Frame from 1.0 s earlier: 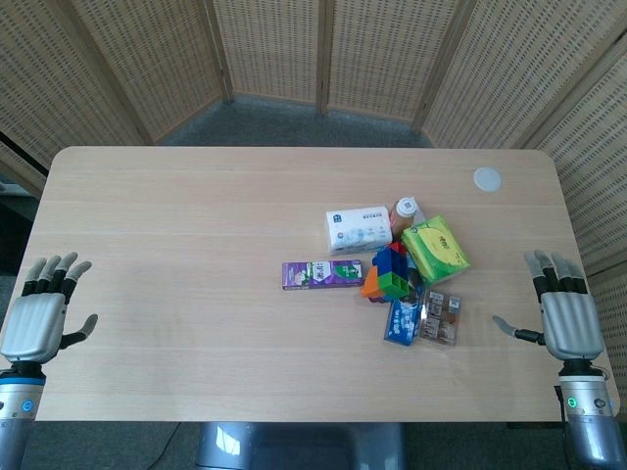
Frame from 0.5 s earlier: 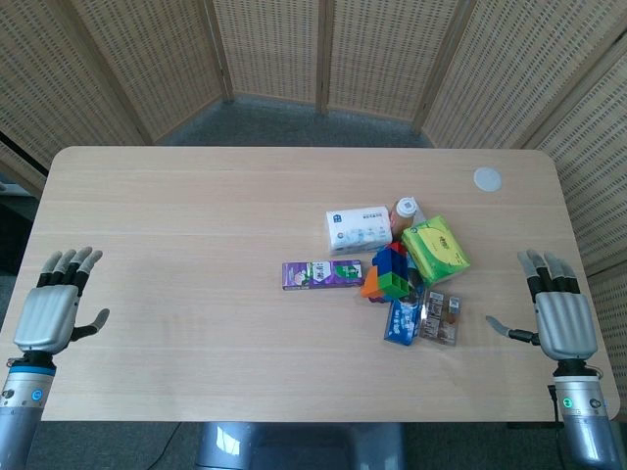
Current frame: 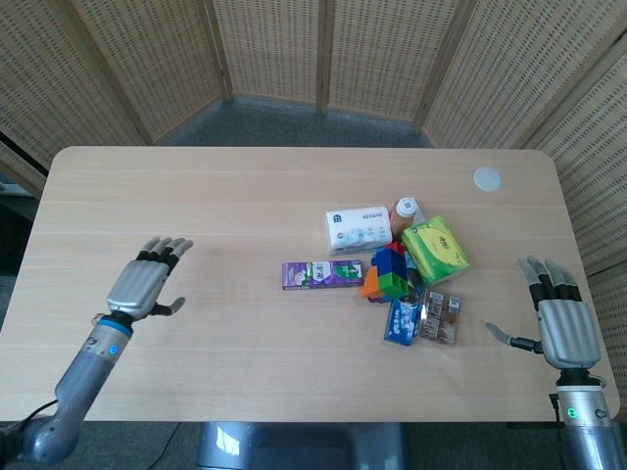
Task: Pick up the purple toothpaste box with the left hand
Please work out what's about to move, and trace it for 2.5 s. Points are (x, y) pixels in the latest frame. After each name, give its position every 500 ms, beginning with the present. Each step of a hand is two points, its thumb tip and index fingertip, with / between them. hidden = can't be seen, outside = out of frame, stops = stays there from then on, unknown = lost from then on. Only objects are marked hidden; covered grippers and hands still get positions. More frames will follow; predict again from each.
purple toothpaste box: (322, 274) (322, 274) (322, 274) (323, 277) (309, 263) (224, 236)
left hand: (183, 300)/(191, 242) (257, 294)/(269, 244) (292, 296)/(305, 247) (308, 293)/(312, 261) (291, 281)/(296, 248) (210, 259)/(211, 219)
right hand: (487, 324)/(521, 259) (492, 333)/(529, 267) (504, 336)/(544, 270) (514, 337)/(558, 271) (505, 334)/(546, 268) (477, 329)/(509, 262)

